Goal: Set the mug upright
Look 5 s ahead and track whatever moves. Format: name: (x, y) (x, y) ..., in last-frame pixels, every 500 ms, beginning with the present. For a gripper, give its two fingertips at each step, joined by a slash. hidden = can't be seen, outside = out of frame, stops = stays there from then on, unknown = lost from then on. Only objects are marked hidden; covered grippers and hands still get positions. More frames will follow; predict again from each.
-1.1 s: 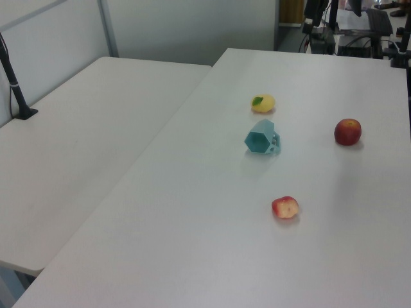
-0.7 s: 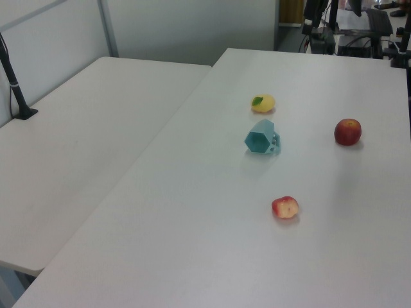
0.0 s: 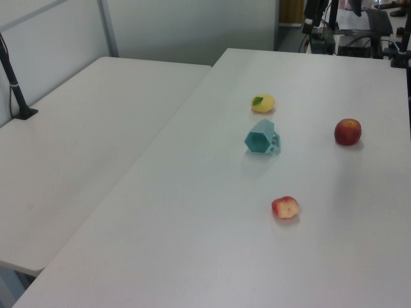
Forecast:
teal hexagonal mug: (263, 137) (263, 137) (263, 137) (263, 137) (263, 137) (263, 137) (262, 137) (263, 128) (264, 120) (269, 126) (268, 130)
gripper: (314, 27)/(305, 34) (311, 34)/(303, 42) (290, 62)/(280, 81) (268, 90)/(255, 113) (260, 114)/(248, 137) (267, 119)/(258, 143) (267, 122)/(263, 131) (267, 119)/(265, 121) (266, 111)/(265, 113) (268, 121)/(268, 123) (269, 125)/(268, 128)

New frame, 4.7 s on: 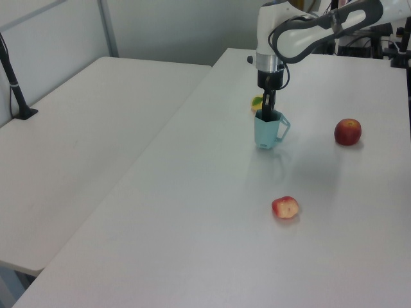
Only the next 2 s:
gripper: (269, 125)/(268, 126) (268, 121)/(266, 129) (263, 74)/(256, 84) (308, 39)/(295, 47) (307, 37)/(298, 45)

